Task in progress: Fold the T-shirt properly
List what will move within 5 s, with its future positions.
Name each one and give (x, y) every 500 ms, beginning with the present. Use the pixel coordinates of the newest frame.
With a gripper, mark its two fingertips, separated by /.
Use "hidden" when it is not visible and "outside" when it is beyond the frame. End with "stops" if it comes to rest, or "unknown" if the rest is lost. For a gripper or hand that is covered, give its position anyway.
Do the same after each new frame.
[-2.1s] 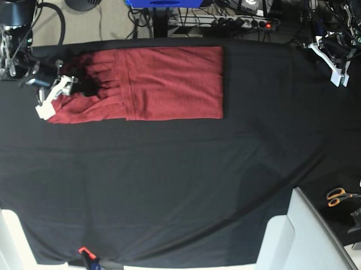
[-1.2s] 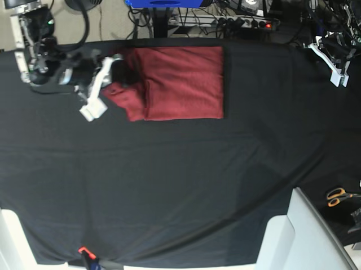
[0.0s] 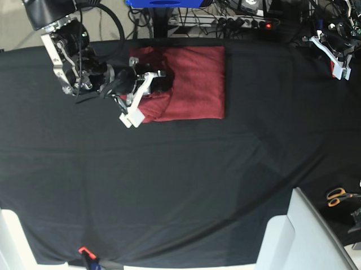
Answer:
robot's left gripper: (314, 56)/(314, 56) (314, 56)/(313, 56) (314, 56)/(313, 56) (313, 56)/(313, 56) (313, 56)/(313, 56) (314, 56)/(314, 56) (314, 57)/(314, 57) (315, 59)/(314, 59) (318, 63)/(318, 63) stops
robot's right gripper: (169, 89)/(168, 89) (167, 91)/(166, 92) (176, 88)/(174, 88) (176, 89)/(175, 90) (185, 87)/(168, 91) (202, 79)/(184, 88) (212, 69)/(194, 82) (224, 73)/(207, 88) (169, 102)/(164, 105) (149, 99)/(149, 100) (168, 99)/(168, 99)

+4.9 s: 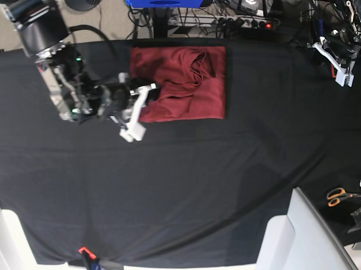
robot's left gripper: (317, 63)/(317, 63) (317, 63)/(317, 63) (317, 62)/(317, 62) (317, 64)/(317, 64) (320, 64)/(320, 64) (324, 67)/(324, 67) (324, 68)/(324, 68) (325, 64)/(325, 64) stops
robot's right gripper: (159, 97)/(159, 97) (201, 98)/(200, 98) (209, 103)/(208, 103) (191, 77)/(191, 77) (206, 58)/(206, 58) (218, 45)/(218, 45) (201, 77)/(201, 77) (203, 68)/(202, 68) (217, 73)/(217, 74) (227, 94)/(227, 94) (208, 98)/(207, 98)

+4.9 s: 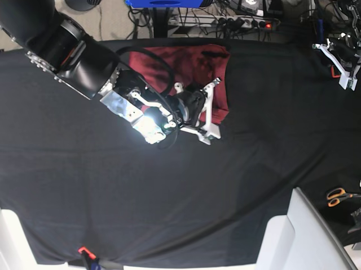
robot's left gripper: (325, 64)/(324, 64) (324, 64)/(324, 64) (324, 63)/(324, 63) (324, 64)/(324, 64) (313, 64)/(313, 64) (275, 107)/(275, 107) (265, 90)/(256, 87) (244, 85)/(228, 86) (217, 88)/(201, 90) (188, 83)/(185, 82) (210, 87)/(208, 85)
robot's right gripper: (209, 98)/(209, 98) (207, 106)/(206, 106) (202, 112)/(201, 113) (211, 117)/(211, 117) (183, 110)/(182, 110) (152, 108)/(152, 108) (131, 93)/(131, 93) (130, 90)/(129, 90) (127, 88)/(127, 88) (126, 89)/(126, 89) (110, 104)/(110, 104)

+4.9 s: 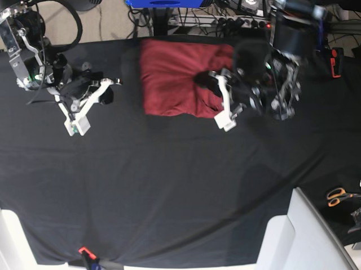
red T-shirt: (186, 79) (171, 94) (157, 96) (143, 98) (142, 98) (140, 98) (139, 98) (140, 101) stops
robot's left gripper: (202, 82)/(200, 81) (175, 110)/(174, 107) (149, 117)/(148, 114) (140, 116)/(140, 113) (138, 113)/(138, 110) (135, 113)/(135, 109) (135, 117)/(135, 109) (134, 145)/(134, 116) (128, 166)/(129, 131) (160, 140)/(160, 140) (203, 80)/(203, 79)
robot's right gripper: (110, 104)/(110, 104) (108, 105)/(108, 106) (87, 114)/(87, 114) (87, 116)/(87, 116) (76, 119)/(76, 119) (76, 120)/(76, 120) (76, 120)/(76, 119) (75, 115)/(75, 115) (75, 117)/(75, 117) (72, 121)/(72, 121) (49, 111)/(49, 111)

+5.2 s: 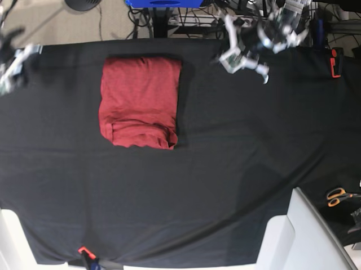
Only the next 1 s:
robot's left gripper: (212, 61)/(212, 61) outside outside
robot's right gripper: (27, 88)/(26, 88) outside outside

